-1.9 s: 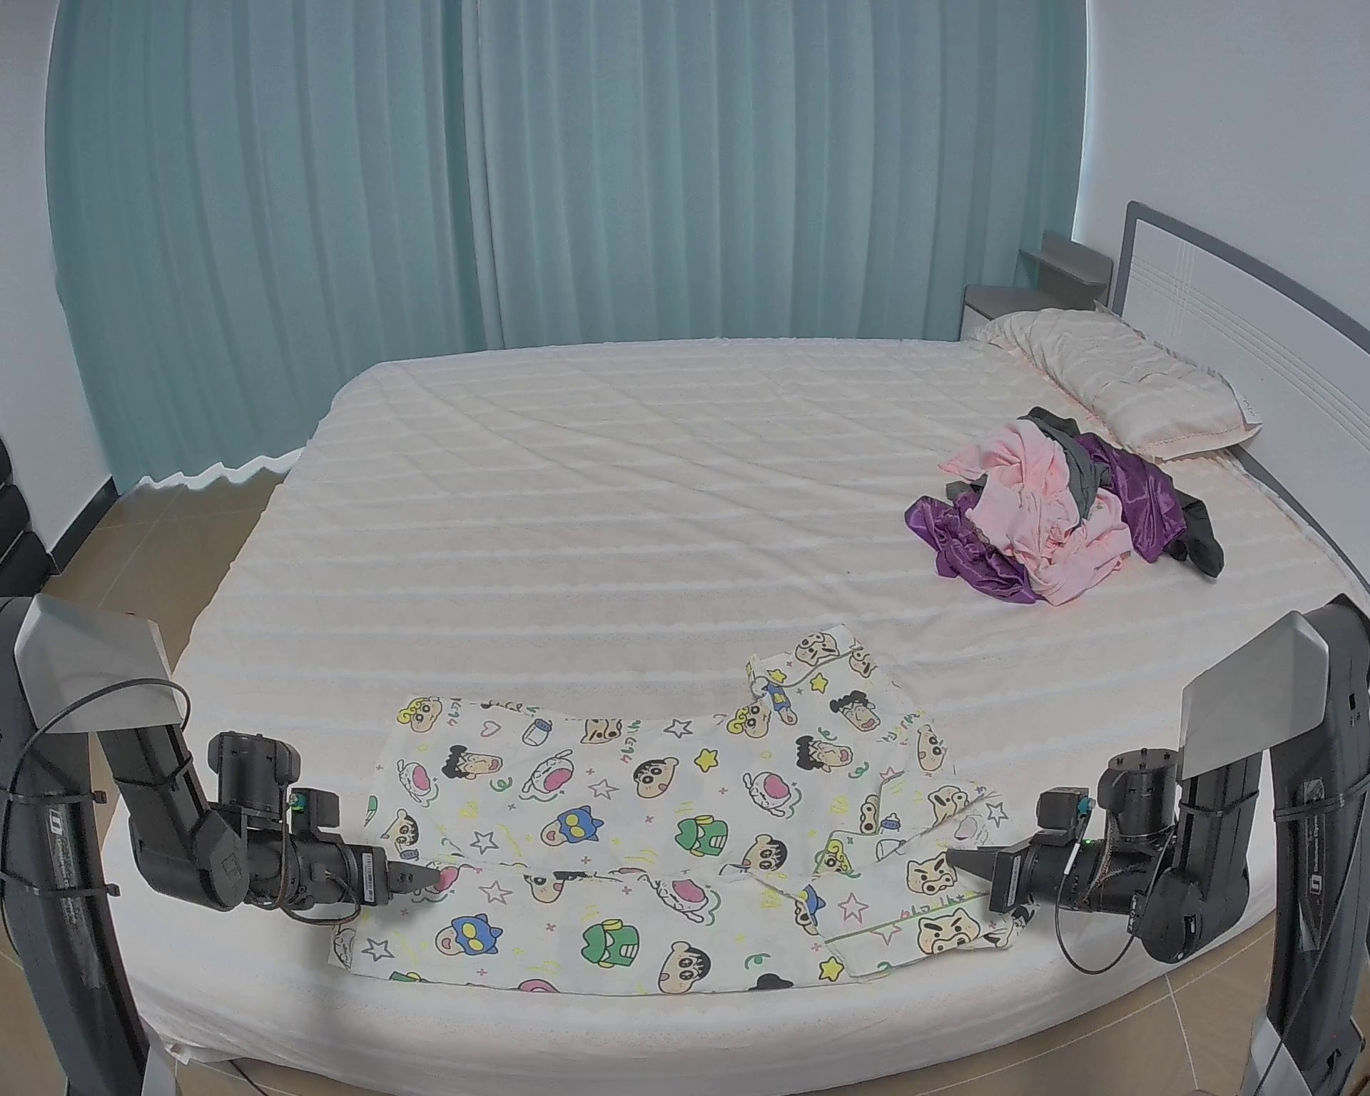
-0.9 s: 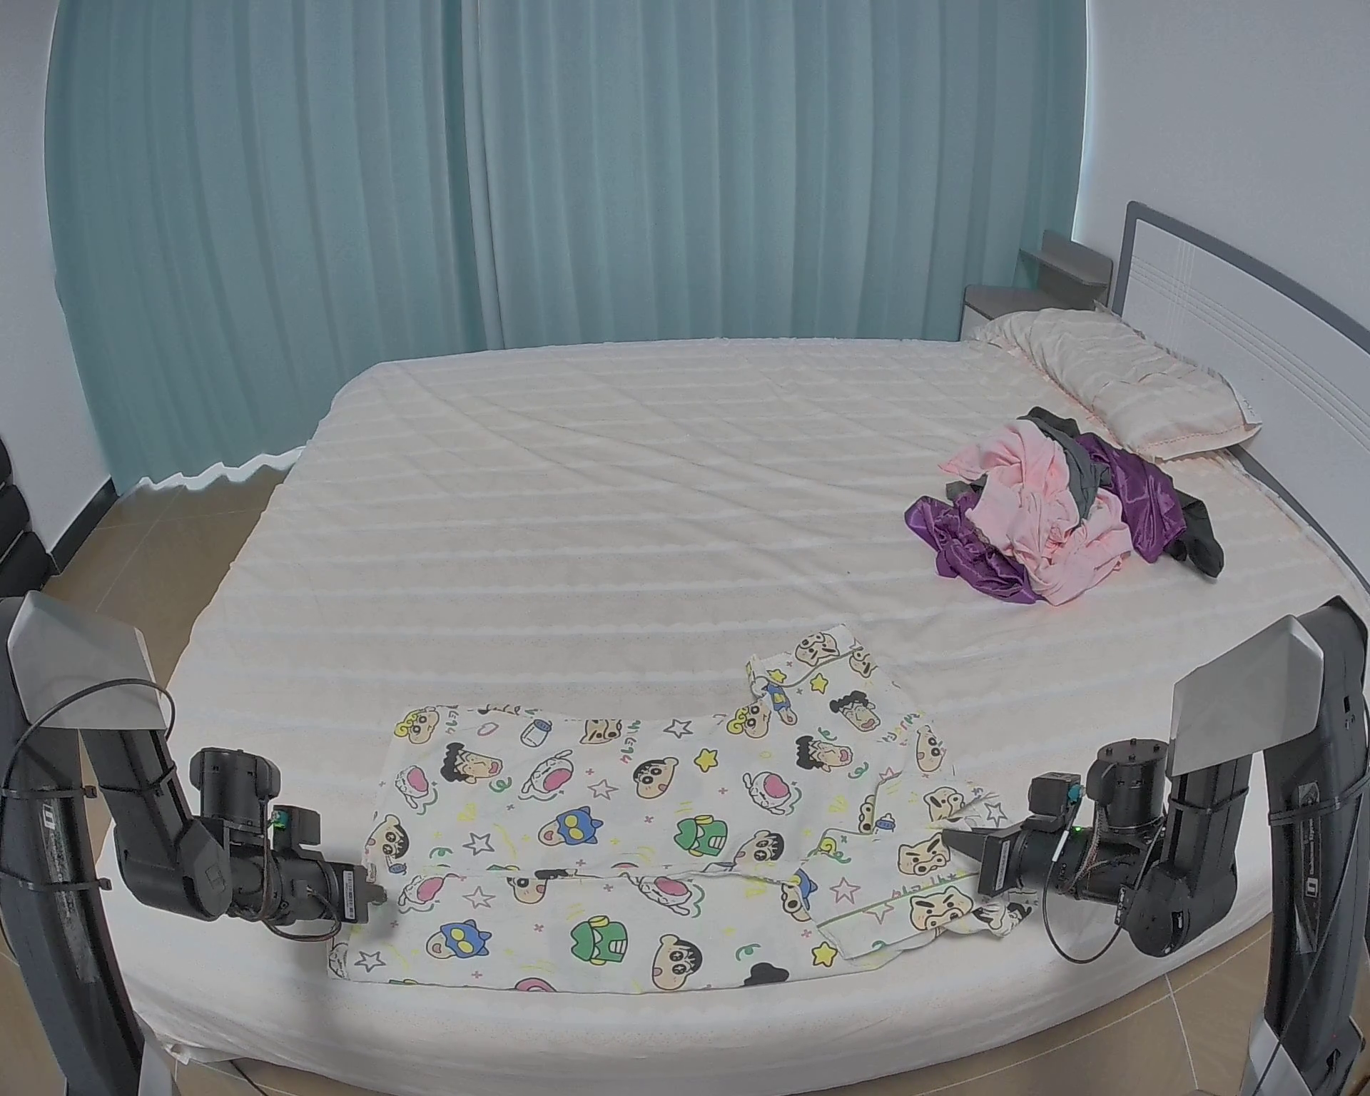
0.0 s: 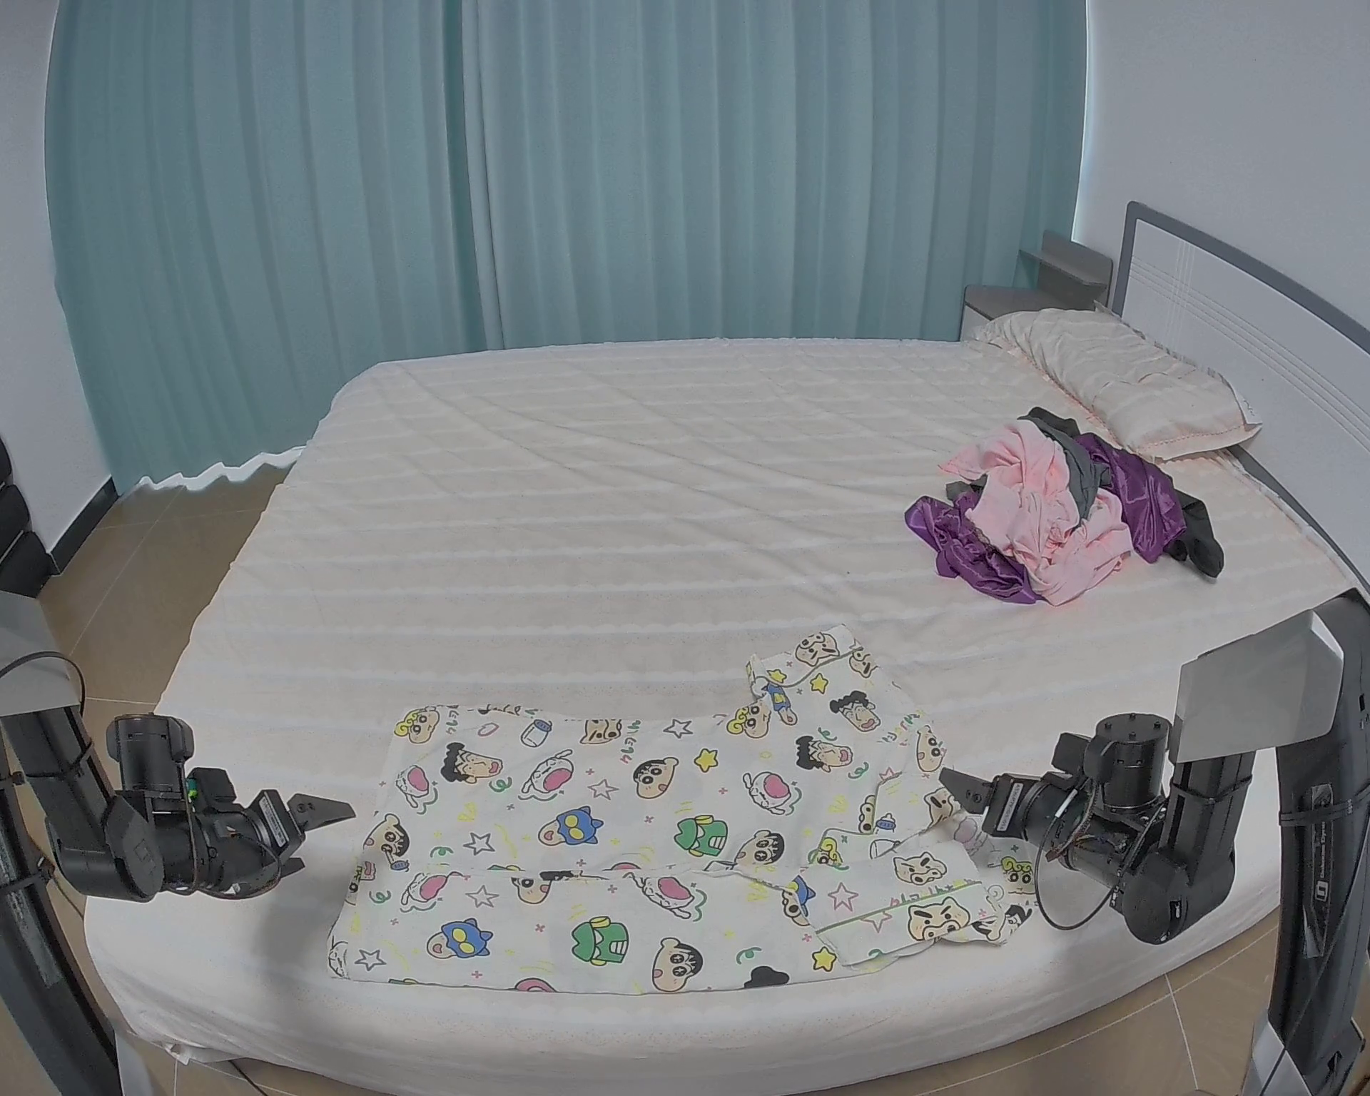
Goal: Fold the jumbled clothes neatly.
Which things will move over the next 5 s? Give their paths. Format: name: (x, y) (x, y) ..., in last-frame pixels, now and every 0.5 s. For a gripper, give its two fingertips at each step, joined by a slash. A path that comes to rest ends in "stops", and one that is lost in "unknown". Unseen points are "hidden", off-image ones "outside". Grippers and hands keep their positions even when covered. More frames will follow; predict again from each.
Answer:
white cartoon-print pajama shirt: (677, 833) (681, 884) (679, 913) (706, 921) stops
robot's left gripper: (302, 862)/(350, 813) (296, 854)/(343, 806) (303, 858)/(349, 811) (304, 856)/(356, 816) (375, 794)/(444, 765) (405, 791)/(475, 765) (433, 794)/(480, 780) (438, 759)/(440, 758) (393, 760)/(395, 758) stops
robot's right gripper: (946, 771)/(1017, 781) (944, 756)/(1016, 767) (943, 759)/(1015, 770) (937, 765)/(1009, 775) (929, 773)/(1003, 782) (920, 781)/(995, 788) (919, 778)/(994, 785) (900, 738)/(974, 750) (887, 710)/(959, 726) (870, 716)/(941, 732) (869, 739)/(889, 743)

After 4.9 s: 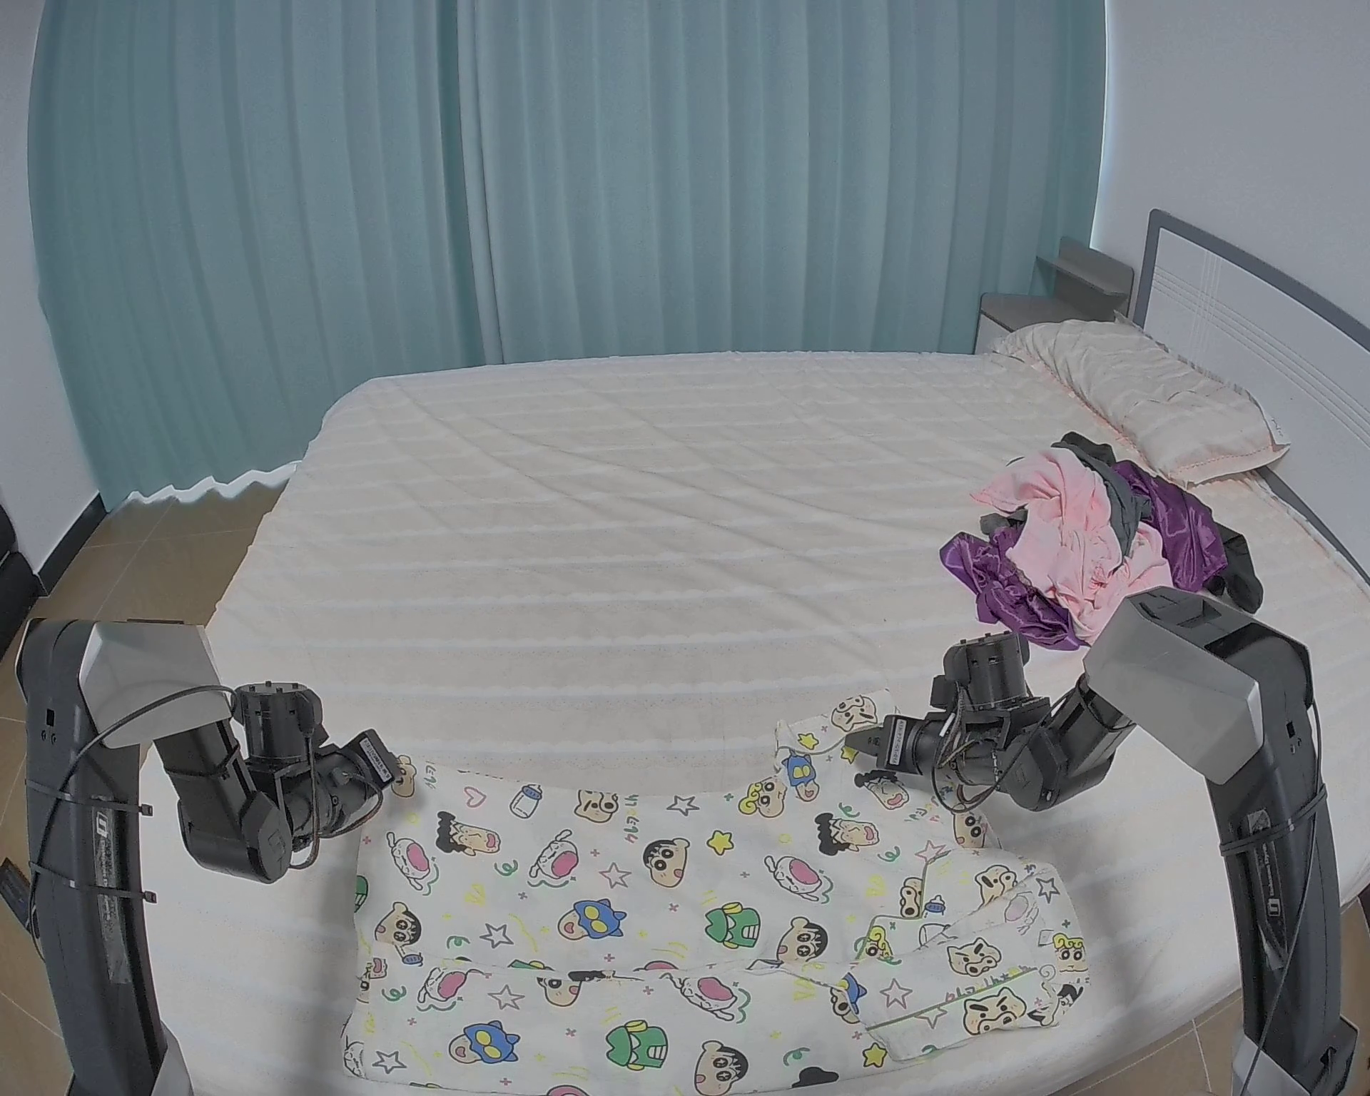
white cartoon-print pajama shirt: (706, 918) (706, 916) (715, 916) (715, 916) (715, 916) (715, 916) (715, 914) (714, 911) (713, 908) (713, 918) (713, 959)
robot's left gripper: (388, 759)/(390, 757) (387, 754)/(390, 751) (379, 737)/(381, 734) (386, 757)/(403, 744) (391, 779)/(454, 748) (426, 783)/(463, 768) (439, 768)/(442, 767) (421, 739)/(424, 738) (415, 741)/(417, 739) (395, 760)/(398, 759) (377, 856)/(381, 855)
robot's right gripper: (851, 739)/(902, 749) (890, 717)/(894, 718) (902, 698)/(905, 699) (900, 704)/(903, 705) (895, 705)/(898, 706) (894, 701)/(897, 702) (899, 700)/(902, 701) (905, 692)/(908, 693) (919, 695)/(922, 697) (940, 726)/(943, 727) (973, 847)/(976, 847)

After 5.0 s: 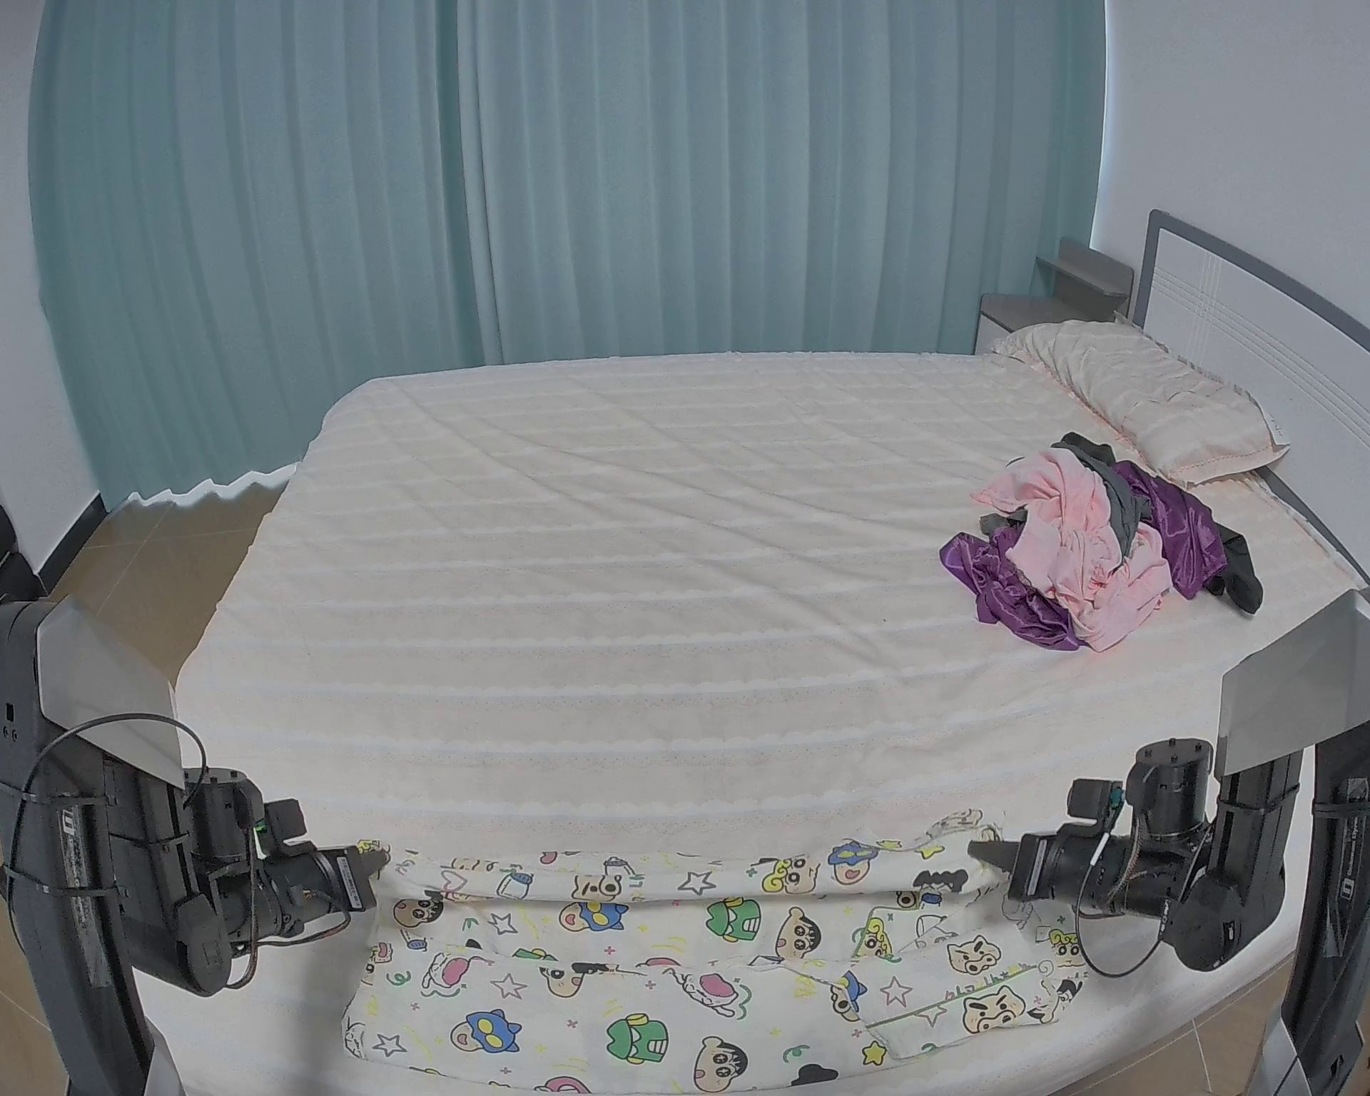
robot's left gripper: (377, 856)/(381, 855) (382, 927)/(385, 927) (339, 949)/(414, 950) (330, 935)/(378, 884) (336, 912)/(381, 855) (336, 911)/(381, 853) (335, 913)/(382, 855) stops
robot's right gripper: (973, 847)/(976, 847) (984, 919)/(987, 918) (962, 918)/(1031, 908) (946, 930)/(1014, 934) (932, 932)/(986, 935) (965, 921)/(968, 922) (967, 946)/(985, 949) (957, 913)/(1023, 928) (970, 911)/(977, 913) (998, 906)/(1001, 907) (987, 917)/(1033, 920)

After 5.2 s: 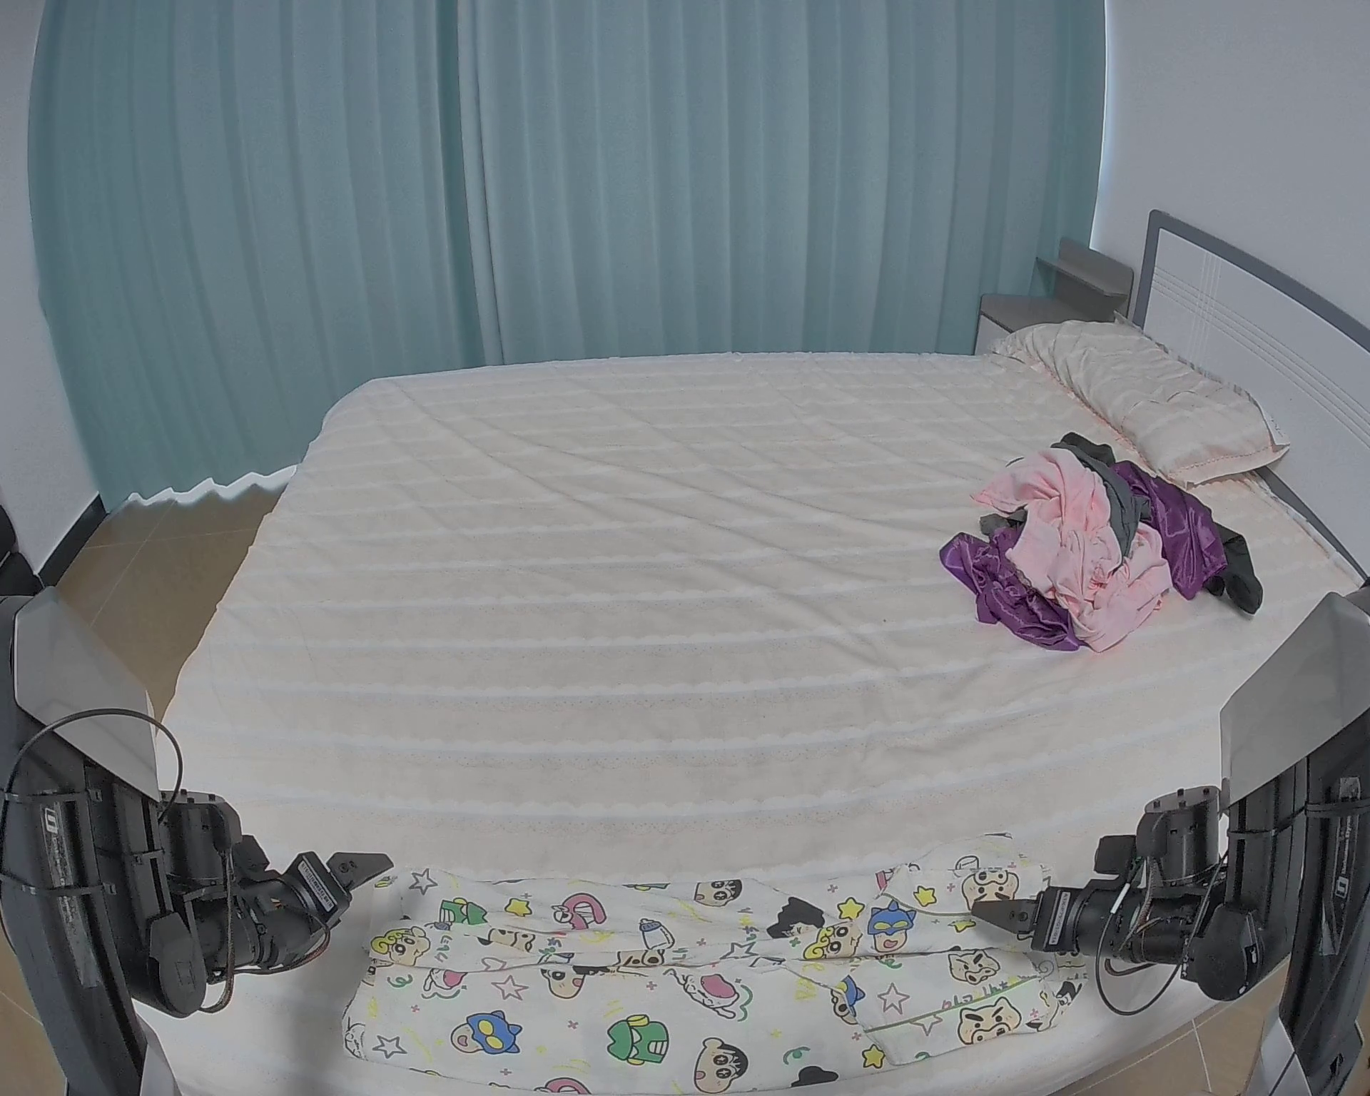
robot's right gripper: (978, 908)/(1047, 914) (986, 883)/(1042, 890) (1012, 884)/(1016, 884) (990, 860)/(994, 859) (974, 810)/(978, 810) (965, 812)/(977, 811) (975, 816)/(1046, 833) (958, 884)/(1024, 918) (955, 872)/(1021, 911) (995, 891)/(998, 893) (1012, 912)/(1016, 914)

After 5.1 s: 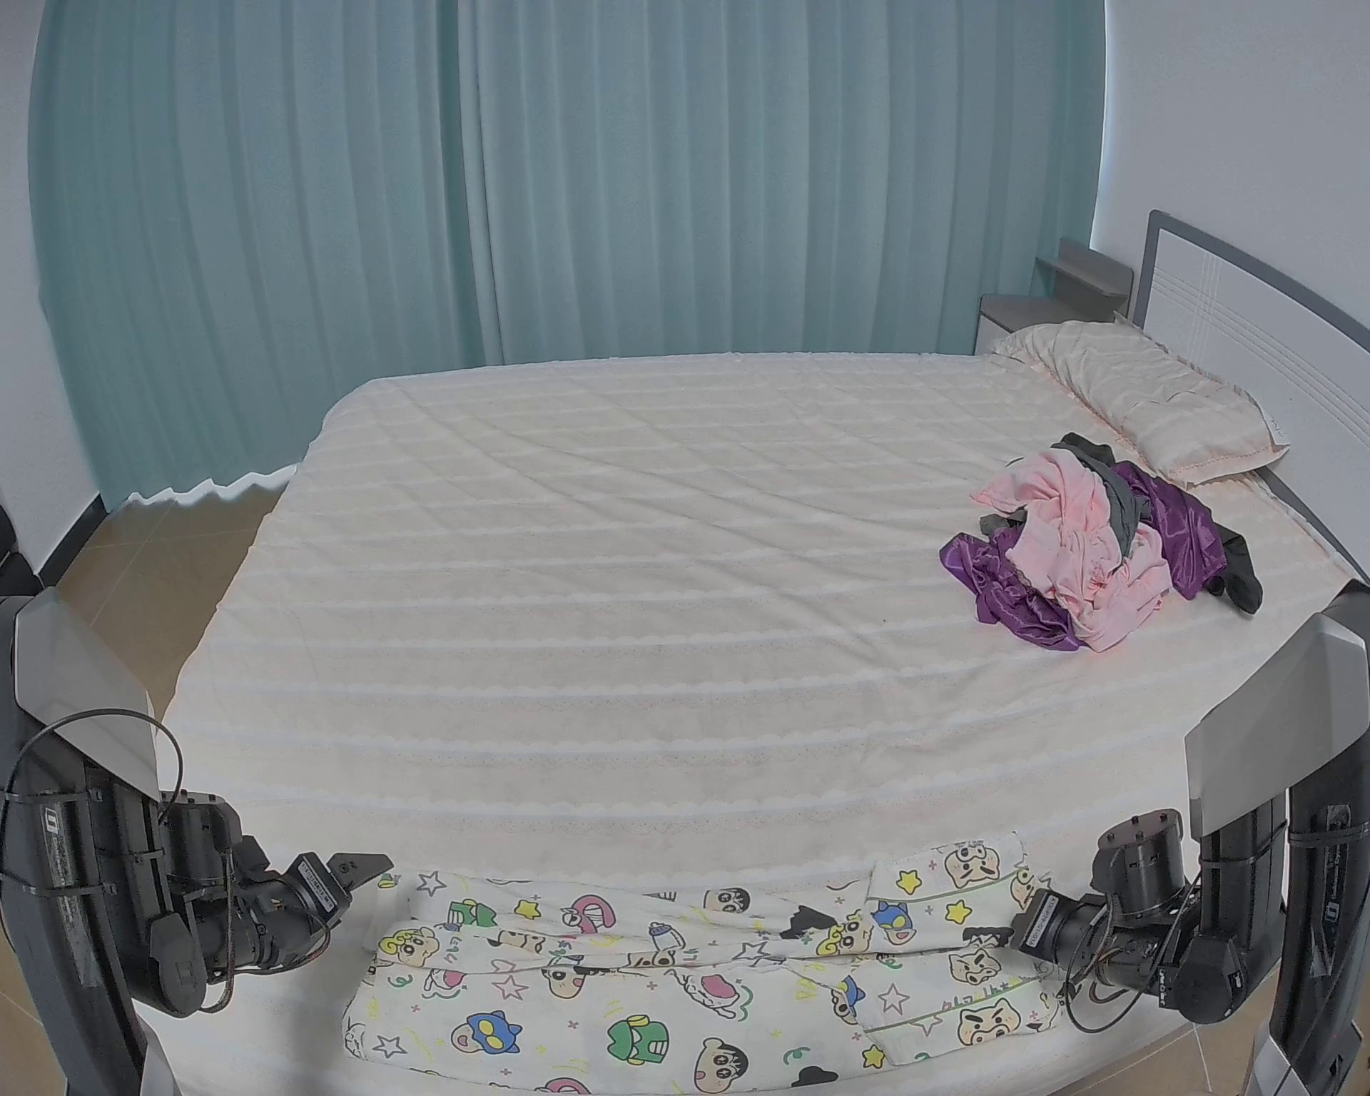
white cartoon-print pajama shirt: (719, 976) (719, 974) (719, 974) (719, 974) (719, 974) (718, 973) (716, 971) (713, 968) (713, 966) (711, 962) (707, 952)
robot's left gripper: (337, 919)/(387, 864) (337, 917)/(387, 862) (380, 877)/(441, 831) (384, 918)/(460, 888) (398, 956)/(479, 933) (401, 951)/(467, 934) (418, 929)/(422, 928) (395, 869)/(398, 867) (389, 855)/(393, 853) (390, 854)/(393, 852) (397, 790)/(400, 788)
robot's right gripper: (1020, 921)/(1024, 922) (997, 902)/(1059, 926) (993, 882)/(1066, 913) (983, 890)/(1058, 918) (981, 897)/(1057, 924) (979, 899)/(1056, 925) (982, 895)/(1058, 922) (975, 886)/(1043, 926) (956, 878)/(1022, 920) (984, 893)/(987, 895) (999, 855)/(1002, 858)

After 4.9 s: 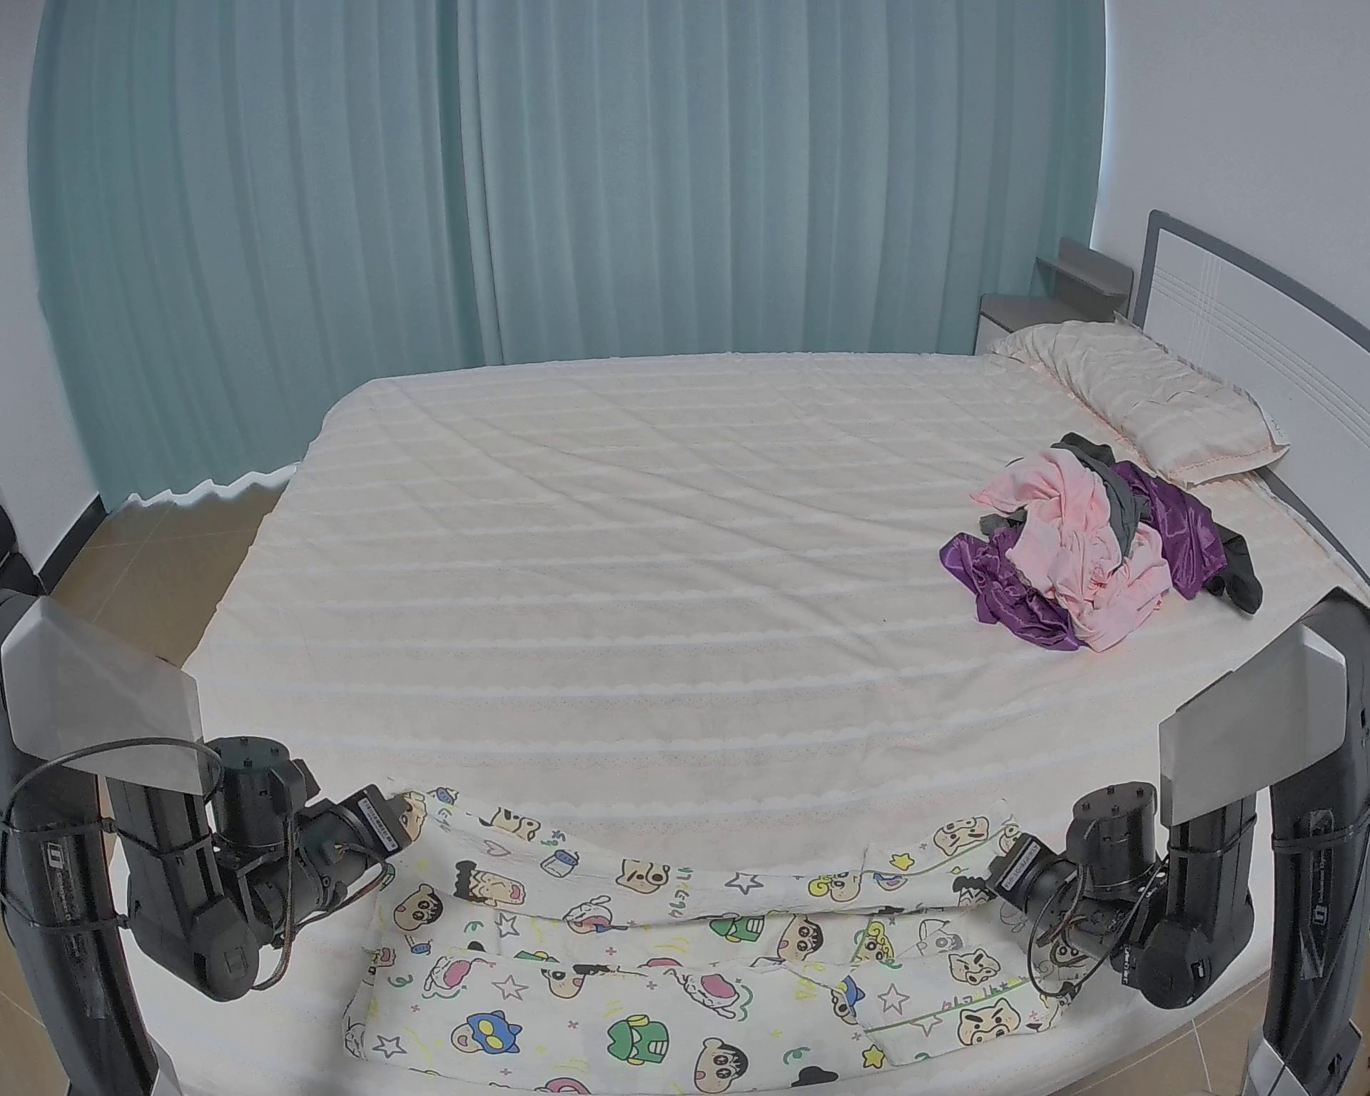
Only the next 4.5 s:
white cartoon-print pajama shirt: (709, 955) (704, 945) (711, 959) (711, 961) (711, 963) (711, 963) (710, 962) (706, 956) (704, 940) (702, 924)
robot's left gripper: (397, 802)/(400, 800) (379, 751)/(382, 748) (391, 777)/(393, 775) (395, 798)/(462, 767) (408, 794)/(479, 796) (416, 818)/(485, 823) (440, 821)/(443, 821) (409, 785)/(412, 785) (385, 761)/(388, 761) (388, 726)/(391, 725)
robot's right gripper: (998, 862)/(1001, 864) (996, 844)/(999, 846) (993, 848)/(996, 850) (988, 865)/(991, 867) (986, 880)/(989, 882) (984, 883)/(987, 885) (986, 880)/(989, 882) (988, 873)/(991, 875) (996, 809)/(999, 811) (996, 779)/(999, 781)

